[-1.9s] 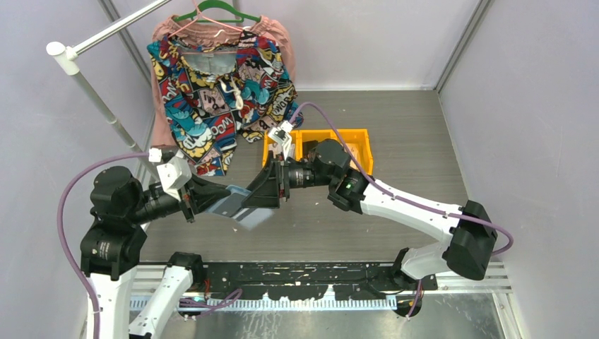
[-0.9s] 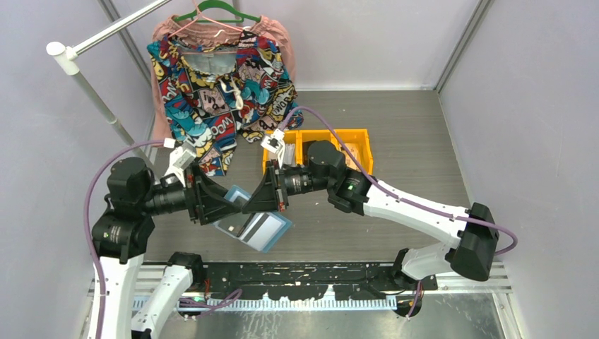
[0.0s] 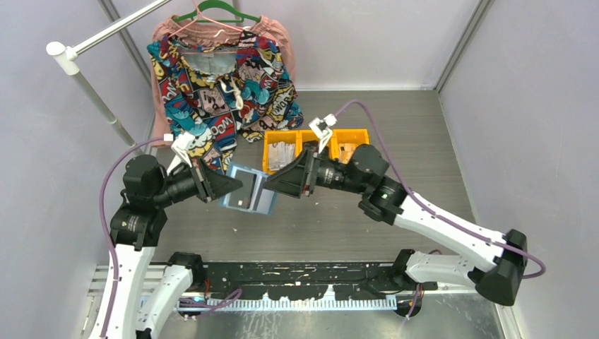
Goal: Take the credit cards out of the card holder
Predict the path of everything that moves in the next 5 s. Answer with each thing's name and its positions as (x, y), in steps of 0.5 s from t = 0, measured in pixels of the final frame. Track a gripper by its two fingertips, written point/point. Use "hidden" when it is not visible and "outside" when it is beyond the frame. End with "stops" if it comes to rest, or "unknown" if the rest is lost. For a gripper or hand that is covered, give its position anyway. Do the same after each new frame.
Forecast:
blue card holder: (249, 190) (252, 184) (250, 181) (248, 177) (252, 173) (261, 173) (261, 173) (259, 169) (252, 176) (254, 177) (248, 174)
first black credit card: (242, 189) (246, 183) (245, 179) (244, 175) (246, 172) (258, 168) (259, 167) (256, 163) (250, 175) (265, 177) (306, 161)
white card with black stripe: (263, 195) (267, 189) (265, 187) (263, 184) (266, 180) (274, 183) (274, 183) (273, 179) (267, 184) (269, 184) (262, 180)
robot's left gripper: (240, 181)/(241, 181) (245, 175)/(245, 175) (246, 171)/(246, 170) (245, 168)/(245, 167) (245, 170)/(245, 169) (249, 180)/(250, 179) (249, 179)/(249, 178) (247, 175)/(247, 174) (248, 176)/(248, 175) (248, 176)/(248, 175) (242, 174)/(243, 174)
robot's right gripper: (263, 183)/(267, 178) (251, 192)/(254, 191) (250, 189)/(251, 190) (252, 182)/(252, 183) (253, 172)/(253, 172) (267, 174)/(267, 174) (267, 177)/(267, 178) (259, 170)/(259, 170) (249, 183)/(249, 183) (261, 188)/(261, 188) (312, 167)/(312, 167)

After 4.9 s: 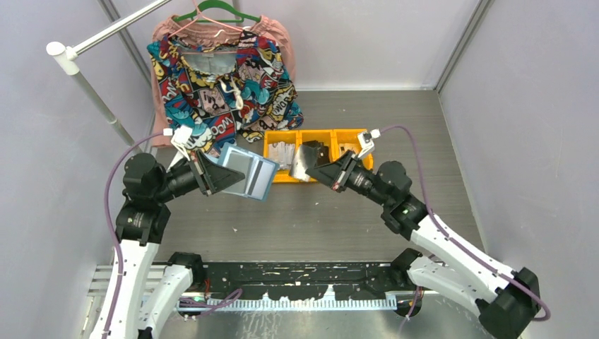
blue card holder: (248, 172) (246, 185) (247, 193) (249, 202) (250, 210) (253, 197) (258, 188) (258, 198) (260, 192) (261, 180) (262, 172)
white card with black stripe: (262, 178) (260, 193) (260, 202) (260, 214) (260, 224) (258, 211) (257, 204) (257, 214) (257, 208) (253, 193) (250, 183)
robot's left gripper: (243, 173)/(243, 173) (243, 187)/(244, 188) (243, 194)/(244, 195) (246, 202)/(246, 203) (244, 211)/(244, 213) (243, 203)/(245, 208) (245, 192)/(246, 193) (244, 203)/(244, 204) (245, 204)/(246, 208) (247, 189)/(247, 189) (245, 184)/(245, 185)
robot's right gripper: (307, 170)/(307, 170) (318, 162)/(318, 162) (308, 155)/(325, 155) (270, 181)/(277, 163) (250, 208)/(253, 200) (261, 187)/(261, 187) (264, 180)/(264, 180) (252, 196)/(253, 194) (258, 184)/(259, 183) (260, 169)/(261, 168) (300, 142)/(310, 145)

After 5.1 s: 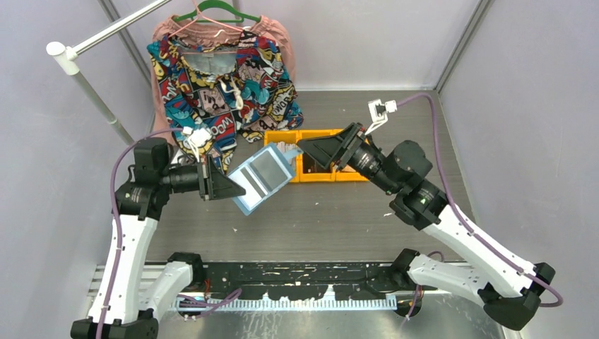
blue card holder: (261, 179) (256, 194) (256, 198) (255, 202) (256, 203) (256, 204) (256, 204) (257, 205) (256, 204) (253, 210) (253, 214)
white card with black stripe: (249, 188) (246, 202) (245, 206) (244, 208) (245, 210) (246, 210) (246, 210) (247, 210) (246, 209) (244, 213) (249, 214)
robot's left gripper: (244, 189)/(245, 190) (243, 202)/(243, 203) (243, 206)/(244, 207) (243, 208)/(243, 209) (243, 210)/(242, 211) stops
robot's right gripper: (296, 141)/(306, 140) (256, 196)/(261, 193) (253, 206)/(258, 202) (251, 206)/(252, 206) (256, 207)/(256, 207) (255, 209)/(255, 207) (254, 208)/(254, 208) (260, 207)/(260, 207) (255, 210)/(257, 207) (253, 215)/(253, 215) (255, 218)/(255, 218)

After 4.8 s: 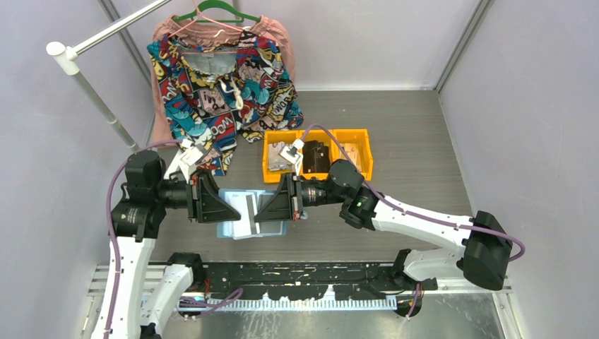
blue card holder: (253, 214) (254, 214) (253, 207) (252, 200) (250, 203) (248, 206) (250, 196) stops
white card with black stripe: (245, 214) (255, 214) (255, 207) (290, 171) (298, 155) (283, 156) stops
robot's left gripper: (242, 211)/(241, 214) (243, 211)/(242, 212) (243, 206)/(243, 207) (244, 202)/(244, 203) (239, 203)/(240, 205) (238, 208)/(239, 210) (239, 198)/(239, 201) stops
robot's right gripper: (254, 219)/(254, 219) (265, 216)/(265, 216) (257, 214)/(257, 213) (284, 196)/(284, 196) (299, 151)/(299, 151) (271, 156)/(275, 157) (273, 146)/(291, 148) (291, 173)/(291, 169) (281, 186)/(281, 185) (283, 191)/(283, 190) (275, 199)/(274, 197)

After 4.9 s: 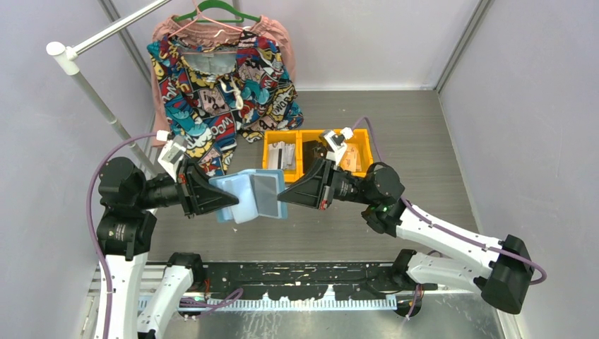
blue card holder: (249, 196) (242, 193) (246, 193) (244, 194) (241, 190) (239, 187) (244, 192) (238, 192) (241, 191) (246, 190) (251, 189)
robot's right gripper: (277, 196)/(277, 195) (265, 198)/(265, 196) (269, 198)/(271, 193) (266, 205)/(266, 198) (253, 199)/(258, 193) (256, 191)/(263, 186) (262, 189)/(267, 186) (255, 187)/(256, 186) (263, 179)/(265, 178) (265, 186)/(266, 185) (270, 191)/(272, 190)

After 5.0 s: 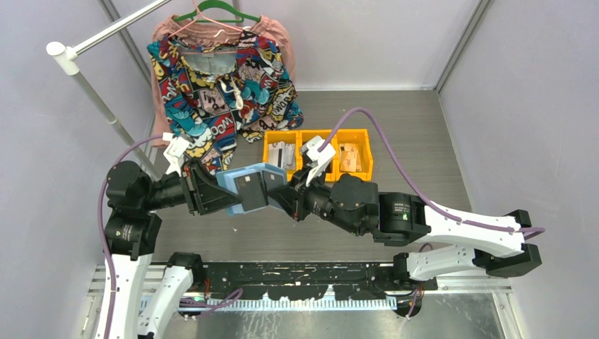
second black credit card: (250, 191) (243, 192) (242, 194) (241, 195) (241, 195) (242, 196) (243, 196) (254, 196) (254, 193) (282, 176) (312, 158)
robot's right gripper: (270, 191)/(271, 190) (262, 192)/(263, 191) (261, 193)/(263, 191) (288, 167)/(296, 164) (253, 195)/(260, 193) (251, 196)/(251, 196) (252, 196)/(252, 196) (262, 197)/(262, 197) (256, 199)/(257, 199) (300, 173)/(300, 173) (326, 161)/(326, 161)

